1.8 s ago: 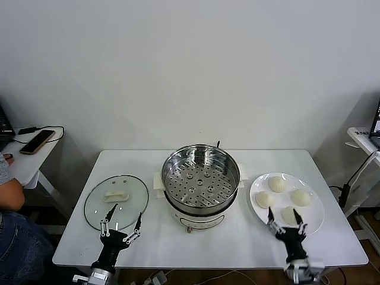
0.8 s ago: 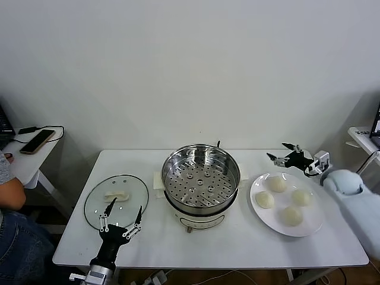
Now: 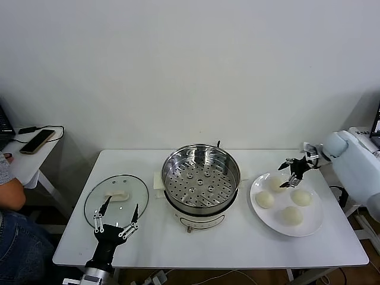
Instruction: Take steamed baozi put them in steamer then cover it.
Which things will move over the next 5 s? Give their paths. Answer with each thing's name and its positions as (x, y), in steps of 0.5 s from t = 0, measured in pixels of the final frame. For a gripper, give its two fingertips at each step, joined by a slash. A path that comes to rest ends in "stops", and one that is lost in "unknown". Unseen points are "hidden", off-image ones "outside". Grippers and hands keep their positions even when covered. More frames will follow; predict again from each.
white baozi: (277, 184) (277, 184) (277, 182) (269, 168) (234, 146) (208, 157) (202, 162) (198, 166) stops
robot's left gripper: (110, 198)/(138, 205) (110, 198)/(138, 206) (109, 197)/(138, 204) (109, 195)/(137, 202) (109, 195)/(139, 202) (107, 194)/(137, 201) stops
robot's right gripper: (281, 173)/(283, 191) (279, 176)/(283, 193) (281, 177)/(285, 191) (266, 152)/(273, 166) (220, 142)/(236, 152) (199, 157)/(217, 161) (192, 164)/(212, 166) (208, 150)/(229, 159) (256, 149)/(269, 167) (266, 175)/(274, 193) (265, 189)/(271, 207)

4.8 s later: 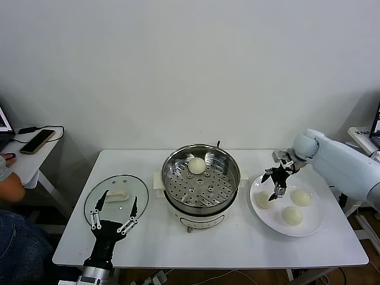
white baozi: (265, 199) (265, 199) (267, 192) (239, 171) (209, 163) (189, 173) (182, 181) stops
robot's right gripper: (265, 185)/(272, 204) (265, 193)/(271, 209) (267, 182)/(273, 196) (244, 152)/(252, 166) (203, 159)/(211, 172) (184, 171)/(191, 184) (180, 173)/(190, 190) (210, 155)/(222, 173) (274, 164)/(286, 183) (293, 193)/(305, 213) (291, 205)/(303, 224)

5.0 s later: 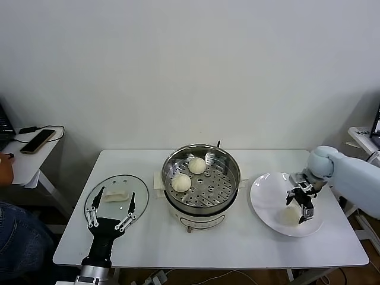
white baozi: (292, 216) (291, 212) (280, 184) (245, 173) (212, 181) (206, 194) (203, 197) stops
robot's left gripper: (102, 188)/(133, 194) (101, 188)/(133, 194) (102, 187)/(134, 192) (101, 186)/(134, 191) (99, 185)/(132, 191) (97, 185)/(130, 190) (96, 184)/(129, 189) (96, 184)/(130, 189) (97, 183)/(130, 189) (97, 186)/(130, 191) (97, 187)/(130, 192)
robot's right gripper: (291, 205)/(303, 224) (291, 208)/(301, 223) (274, 173)/(287, 187) (225, 153)/(243, 162) (203, 181)/(224, 182) (199, 195)/(220, 194) (196, 193)/(220, 192) (225, 155)/(247, 168) (283, 155)/(295, 174) (300, 179)/(309, 198) (301, 188)/(307, 206)

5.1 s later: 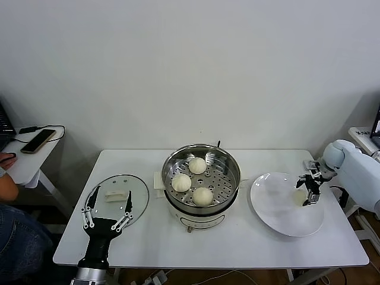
white baozi: (301, 198) (300, 192) (283, 164) (242, 153) (233, 163) (224, 173) (219, 179) stops
robot's left gripper: (97, 187)/(130, 192) (98, 187)/(131, 192) (99, 185)/(132, 190) (98, 183)/(131, 189) (95, 182)/(129, 187) (93, 182)/(127, 187) (92, 182)/(126, 187) (93, 181)/(126, 186) (90, 175)/(125, 180) (93, 169)/(124, 178) (108, 185)/(122, 197)
robot's right gripper: (301, 188)/(307, 206) (304, 188)/(309, 203) (282, 153)/(290, 167) (236, 147)/(246, 161) (219, 160)/(228, 173) (216, 171)/(226, 184) (218, 170)/(230, 186) (209, 154)/(219, 173) (210, 103)/(201, 125) (277, 106)/(253, 114) (313, 158)/(288, 157)

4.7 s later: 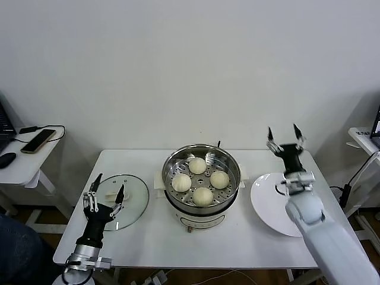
glass lid with white handle: (116, 202) (116, 202) (116, 202) (116, 202) (116, 202) (116, 202) (113, 200) (125, 178) (148, 159) (191, 168) (198, 172)
robot's left gripper: (99, 173)/(124, 183) (111, 190)/(121, 203) (112, 191)/(118, 203) (112, 184)/(117, 196) (114, 179)/(119, 191) (115, 180)/(118, 187) (115, 183)/(116, 185) (101, 161)/(102, 163) (136, 135)/(137, 137) (188, 143)/(188, 146) (199, 146)/(199, 149)
robot's right gripper: (298, 127)/(273, 129) (317, 171)/(291, 169) (315, 186)/(290, 184) (312, 190)/(287, 187) (311, 191)/(286, 188) (311, 190)/(286, 187) stops

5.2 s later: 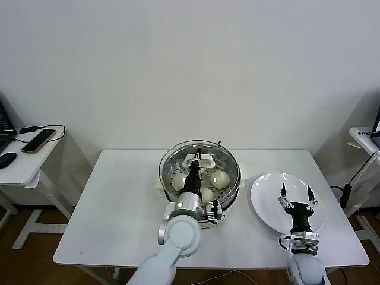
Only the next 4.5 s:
robot's left gripper: (199, 148)/(199, 151) (203, 148)/(203, 150) (203, 150)/(203, 152) (201, 151)/(201, 153) (202, 152)/(202, 154) (203, 152)/(203, 156) (202, 150)/(203, 164) (180, 147)/(189, 165) (135, 151)/(158, 162) (122, 165)/(147, 172)
robot's right gripper: (311, 188)/(286, 185) (310, 188)/(285, 185) (310, 187)/(285, 184) (309, 186)/(284, 183) (308, 186)/(284, 183) (309, 185)/(284, 182) (309, 185)/(284, 182) (305, 185)/(281, 183) (297, 193)/(274, 191) (296, 198)/(273, 196)

